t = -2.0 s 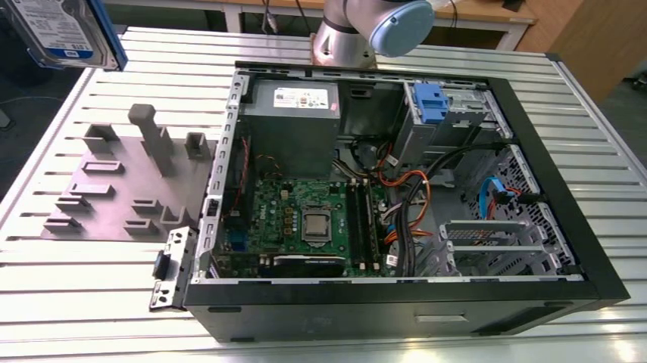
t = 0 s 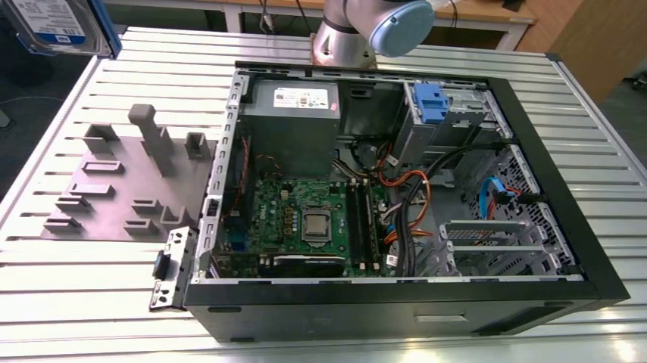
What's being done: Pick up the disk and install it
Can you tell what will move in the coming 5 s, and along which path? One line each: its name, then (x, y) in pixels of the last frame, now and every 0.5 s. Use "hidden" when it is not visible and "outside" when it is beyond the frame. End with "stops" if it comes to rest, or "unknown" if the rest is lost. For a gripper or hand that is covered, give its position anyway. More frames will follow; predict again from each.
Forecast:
hard drive in blue caddy: (59, 23) (59, 22) (59, 22) (60, 22) (63, 22) (65, 22) (67, 22) (68, 22) (69, 22) (69, 23) (75, 23)

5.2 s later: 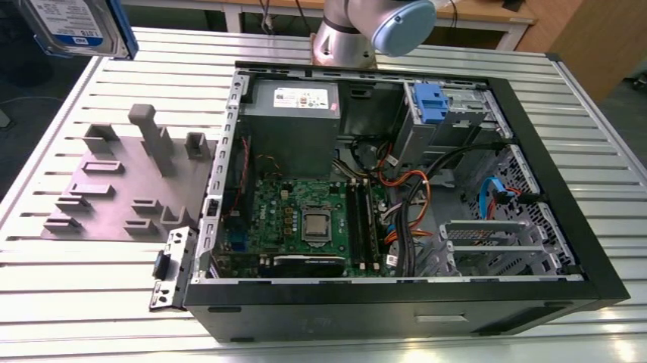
hard drive in blue caddy: (77, 23) (79, 23) (81, 23) (82, 23) (83, 23) (85, 23) (90, 24) (95, 24) (98, 24) stops

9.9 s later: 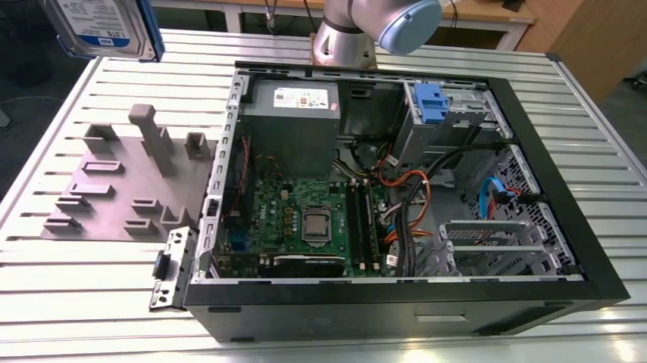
hard drive in blue caddy: (103, 24) (110, 25) (115, 25) (116, 26) (117, 26) (118, 27) (119, 27) (119, 27) (121, 27) (125, 27) (129, 29)

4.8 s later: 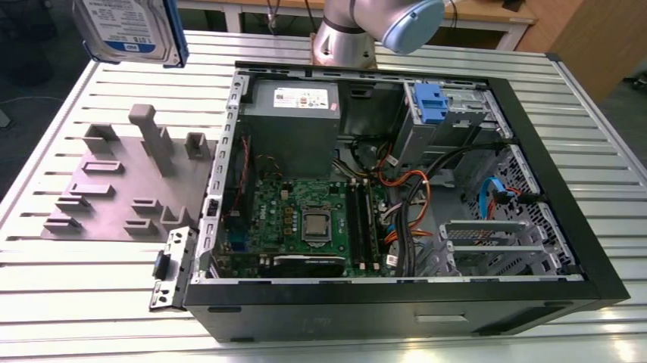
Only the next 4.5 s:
hard drive in blue caddy: (128, 28) (131, 29) (133, 30) (134, 30) (137, 31) (139, 31) stops

